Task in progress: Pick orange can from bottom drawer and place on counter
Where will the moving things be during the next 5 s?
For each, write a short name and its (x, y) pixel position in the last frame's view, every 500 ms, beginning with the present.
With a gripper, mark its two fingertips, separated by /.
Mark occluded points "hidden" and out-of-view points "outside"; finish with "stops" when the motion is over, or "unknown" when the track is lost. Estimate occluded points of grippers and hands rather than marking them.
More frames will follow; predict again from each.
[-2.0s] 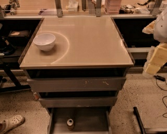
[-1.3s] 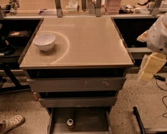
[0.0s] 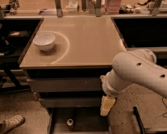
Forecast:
robot gripper with yellow fingers: (103, 114)/(101, 77) (101, 116)/(99, 79) (94, 122)/(94, 87) (90, 123)/(92, 91) (88, 124)/(93, 93) (86, 127)/(91, 97) (82, 132)/(88, 104) (81, 133)/(85, 110) (81, 133)/(85, 112) (79, 133)/(84, 112) (77, 132)/(82, 111)

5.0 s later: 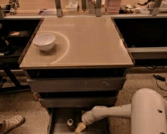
robot gripper with yellow fingers: (77, 132)/(82, 111) (76, 132)/(82, 111) (75, 132)/(81, 112) (73, 133)/(78, 113) (71, 133)/(75, 114) (71, 133)/(75, 113) (70, 133)/(75, 112) (70, 132)/(75, 112) (69, 132)/(74, 111) (68, 133)/(72, 113) (67, 130)/(71, 115)

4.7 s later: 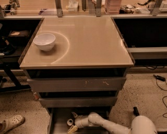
orange can: (70, 124) (71, 123) (71, 123) (72, 124) (73, 124) (73, 124) (73, 124) (73, 122) (70, 120) (71, 119) (71, 118)
robot gripper with yellow fingers: (68, 133)/(72, 113) (67, 129)/(70, 116) (67, 127)/(69, 118) (67, 128)/(71, 118) (68, 128)/(72, 118) (68, 128)/(73, 118) (68, 127)/(73, 117) (67, 125)/(72, 115) (64, 122)/(70, 112) (64, 121)/(71, 111) (64, 120)/(71, 110)

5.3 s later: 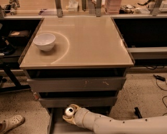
orange can: (70, 114) (70, 113) (70, 110) (69, 107) (69, 107) (68, 101) (67, 94) (66, 93) (69, 87) (74, 77) (81, 64)
robot gripper with yellow fingers: (63, 117)/(70, 105) (63, 116)/(70, 104) (62, 113)/(69, 101) (61, 110)/(68, 98) (60, 110)/(68, 97) (59, 105)/(68, 91) (58, 97)/(67, 83) (58, 97)/(66, 82) (60, 91)/(69, 76) (65, 81)/(75, 66) (71, 68)/(82, 53)

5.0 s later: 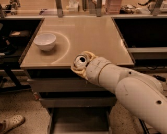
orange can: (81, 64) (83, 60) (86, 54) (90, 46) (90, 43) (88, 42) (88, 42) (87, 42) stops
robot gripper with yellow fingers: (71, 68)/(82, 53) (74, 65)/(85, 49) (77, 58)/(88, 43) (80, 48)/(92, 34) (81, 44)/(92, 31) (80, 42)/(89, 31) (80, 41)/(89, 31) (79, 41)/(88, 32) stops

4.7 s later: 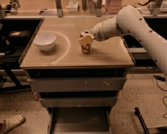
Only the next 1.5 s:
robot gripper with yellow fingers: (79, 41)/(87, 32) (79, 42)/(87, 32) (78, 45)/(90, 30) (76, 48)/(92, 29)

